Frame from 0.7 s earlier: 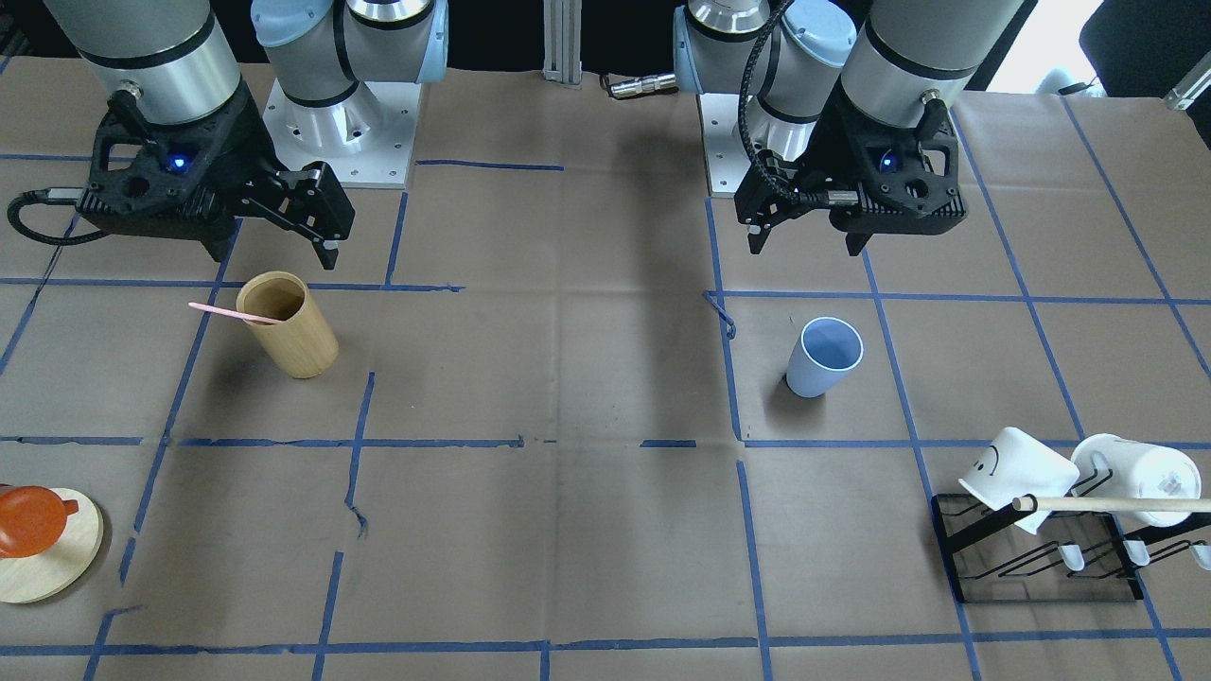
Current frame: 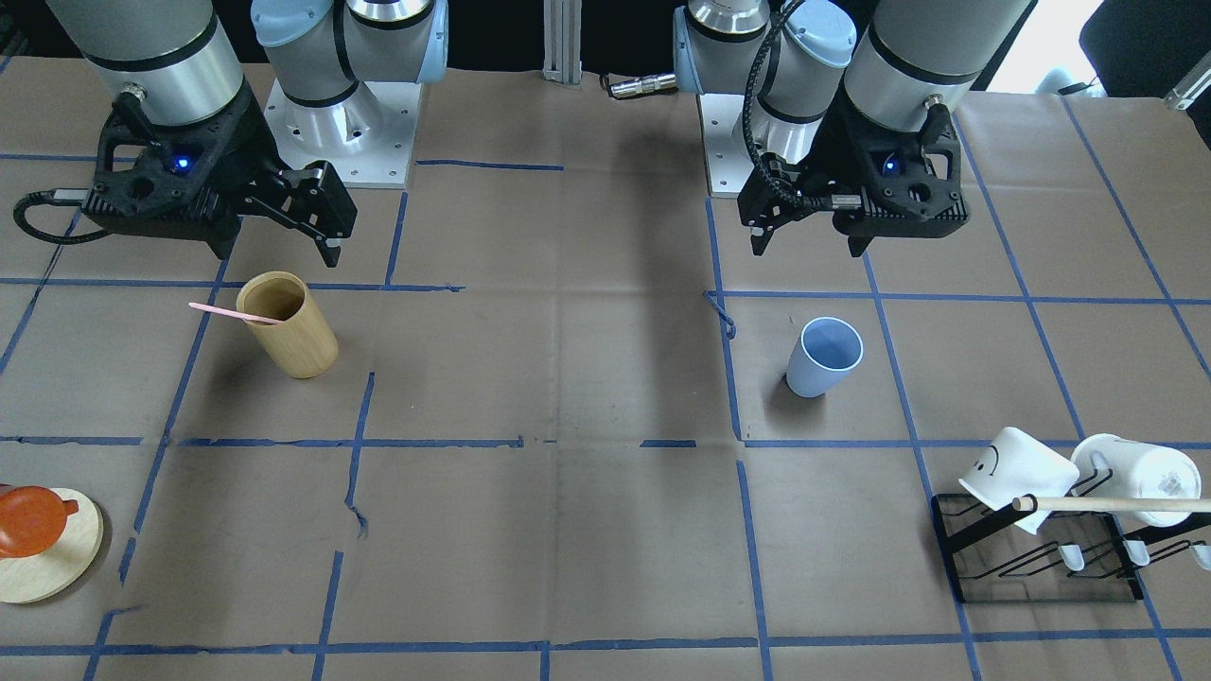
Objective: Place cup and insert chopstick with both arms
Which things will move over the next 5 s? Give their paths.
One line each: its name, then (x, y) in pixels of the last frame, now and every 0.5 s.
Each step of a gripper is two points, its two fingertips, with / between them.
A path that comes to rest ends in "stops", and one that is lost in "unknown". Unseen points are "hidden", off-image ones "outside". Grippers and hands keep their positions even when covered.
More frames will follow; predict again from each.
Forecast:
light blue cup: (823, 356) (823, 356) (823, 356) (823, 356) (823, 356) (823, 356) (823, 356) (810, 361) (752, 384) (694, 407) (644, 418)
pink chopstick: (237, 314) (237, 314) (237, 314) (237, 314) (237, 314) (225, 308) (214, 302) (211, 294) (241, 282) (271, 269) (287, 269)
tan bamboo cup: (288, 323) (288, 323) (288, 323) (288, 323) (288, 323) (266, 324) (243, 325) (225, 325) stops
robot's left gripper: (847, 249)/(760, 248) (830, 255)/(750, 254) (825, 272)/(749, 271) (826, 297)/(752, 284) (821, 334)/(750, 321) (815, 339)/(748, 328) (808, 334)/(753, 325) (801, 335)/(786, 333) (780, 345)/(777, 344) (672, 381)/(669, 382) (576, 414)/(573, 415)
robot's right gripper: (336, 264)/(238, 256) (292, 273)/(190, 262) (211, 295)/(111, 285) (245, 320)/(157, 312) (263, 323)/(187, 315) (245, 323)/(205, 319) (213, 317)/(207, 316) (173, 292)/(166, 291) (160, 258)/(152, 257) (243, 262)/(235, 261) (277, 290)/(269, 290)

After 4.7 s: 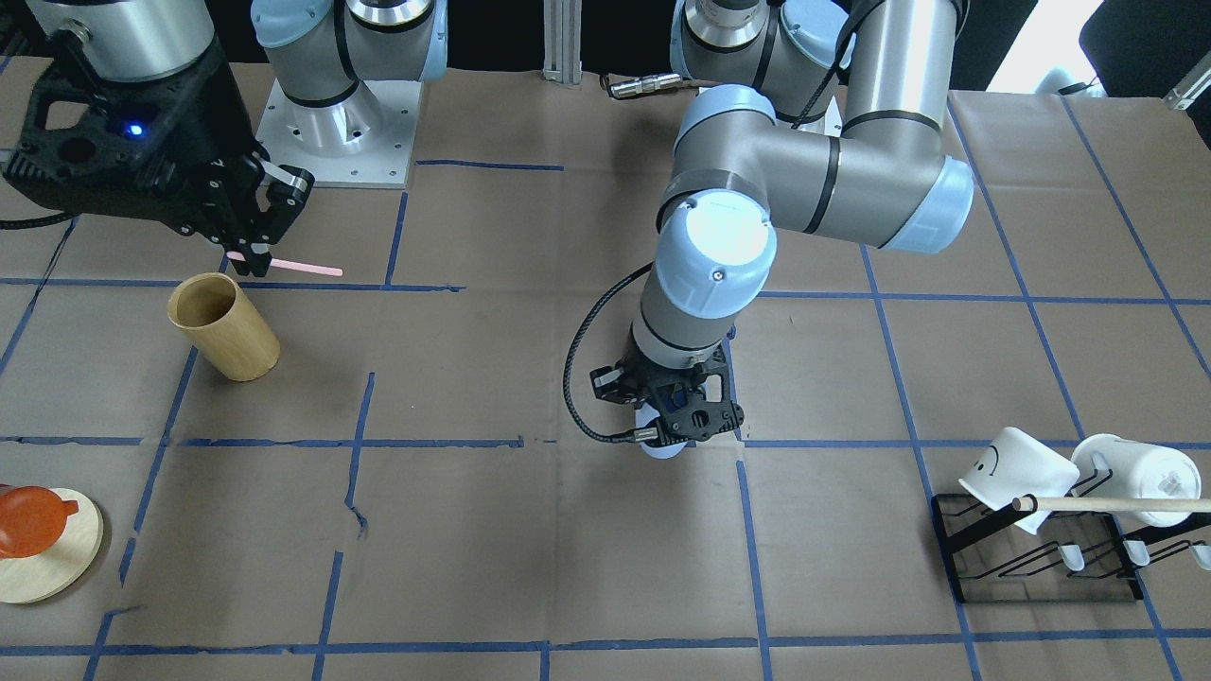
light blue cup: (666, 418) (625, 418) (583, 418) (568, 418) stops
pink chopstick: (286, 263) (288, 275) (290, 287) (296, 298) (304, 310) hidden hidden hidden hidden hidden (575, 437)
robot's left gripper: (620, 408)/(617, 409) (557, 411)/(554, 413) (555, 411)/(551, 414) (597, 395)/(546, 418) (721, 352)/(646, 368) (837, 307)/(756, 310) (860, 300)/(774, 302) (868, 277)/(781, 279) (873, 291)/(788, 295) stops
robot's right gripper: (275, 279)/(266, 278) (271, 295)/(263, 295) (272, 301)/(265, 300) (272, 305)/(264, 305) (310, 335)/(302, 334) (475, 402)/(467, 402) (582, 424)/(575, 423) (577, 431)/(570, 430) (581, 442)/(563, 441) (564, 396)/(468, 387) (373, 262)/(267, 249)

